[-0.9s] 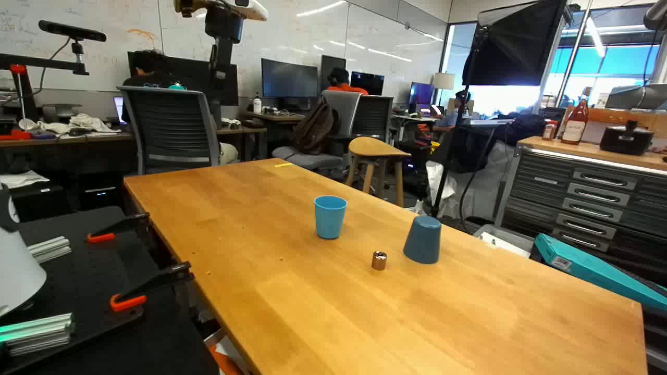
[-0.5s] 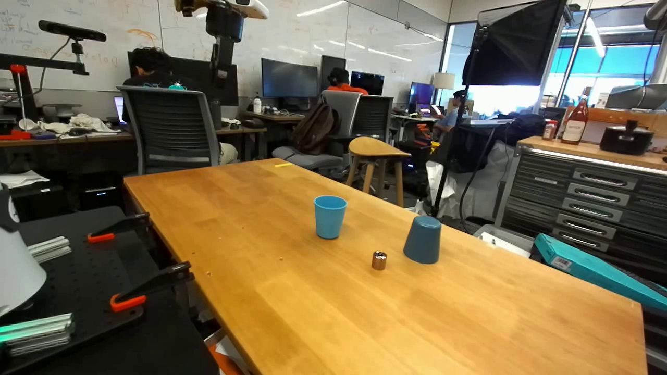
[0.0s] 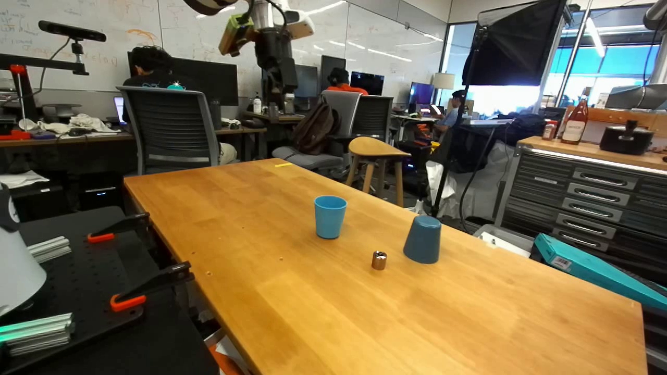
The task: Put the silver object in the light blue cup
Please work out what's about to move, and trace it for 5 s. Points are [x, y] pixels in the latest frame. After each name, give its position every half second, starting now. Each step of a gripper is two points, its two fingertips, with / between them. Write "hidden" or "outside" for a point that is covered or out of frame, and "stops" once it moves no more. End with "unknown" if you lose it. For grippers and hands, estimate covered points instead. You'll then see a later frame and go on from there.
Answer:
small silver cylinder: [379, 260] [379, 260] [379, 260] [379, 260] [379, 260] [379, 260] [379, 260] [379, 260] [373, 244] [362, 209] [337, 182]
gripper: [287, 113]/[273, 120] [339, 166]/[326, 170] [343, 187]/[328, 186] [372, 227]/[359, 217] [369, 260]/[366, 246] [360, 261]/[368, 247] [364, 270]/[377, 257] [373, 269]/[381, 260] [373, 266]/[377, 261] [360, 217]/[362, 214] [336, 190]/[337, 187]

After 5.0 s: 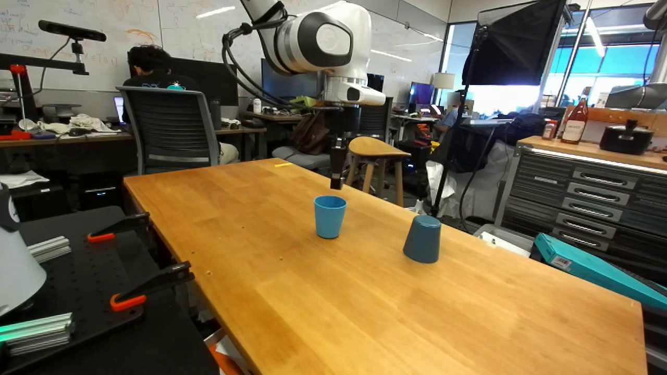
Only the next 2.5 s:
gripper: [336, 190]/[337, 187] [326, 198]/[327, 195] [325, 212]/[326, 208] [322, 221]/[323, 217] [335, 213]/[337, 205] [344, 201]/[345, 198]

